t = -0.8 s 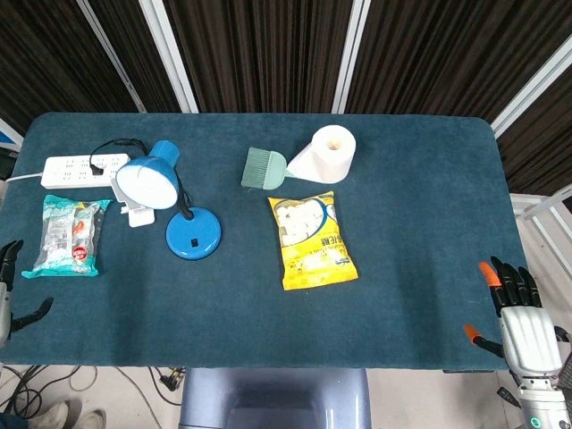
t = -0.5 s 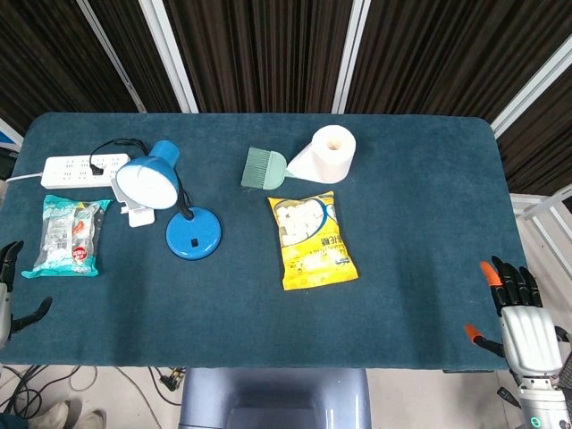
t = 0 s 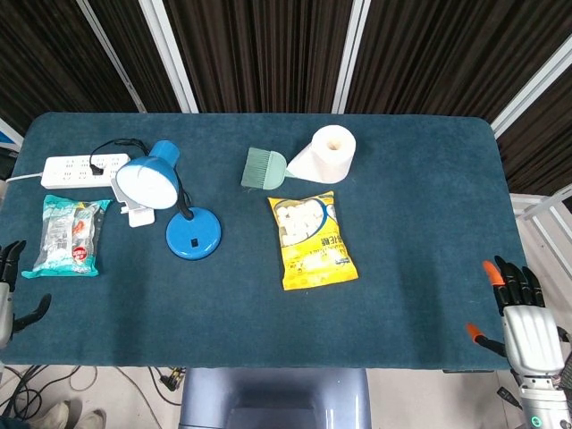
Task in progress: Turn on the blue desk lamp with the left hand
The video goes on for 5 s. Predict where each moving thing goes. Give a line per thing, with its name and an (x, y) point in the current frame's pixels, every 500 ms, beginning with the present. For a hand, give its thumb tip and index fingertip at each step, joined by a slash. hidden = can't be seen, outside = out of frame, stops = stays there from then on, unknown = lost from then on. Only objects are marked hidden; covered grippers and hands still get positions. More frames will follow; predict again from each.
left robot hand: (48, 295)/(25, 241) (50, 282)/(47, 238) (92, 267)/(104, 231) (140, 259)/(155, 227) (160, 260)/(174, 231) (170, 262)/(184, 234) (176, 263)/(189, 236) (178, 266)/(192, 239) (180, 270)/(195, 241) (179, 270)/(194, 240) (169, 266)/(180, 230)
right robot hand: (468, 325)/(485, 262) (473, 324)/(492, 261) (475, 324)/(495, 261) (477, 323)/(497, 260) stops

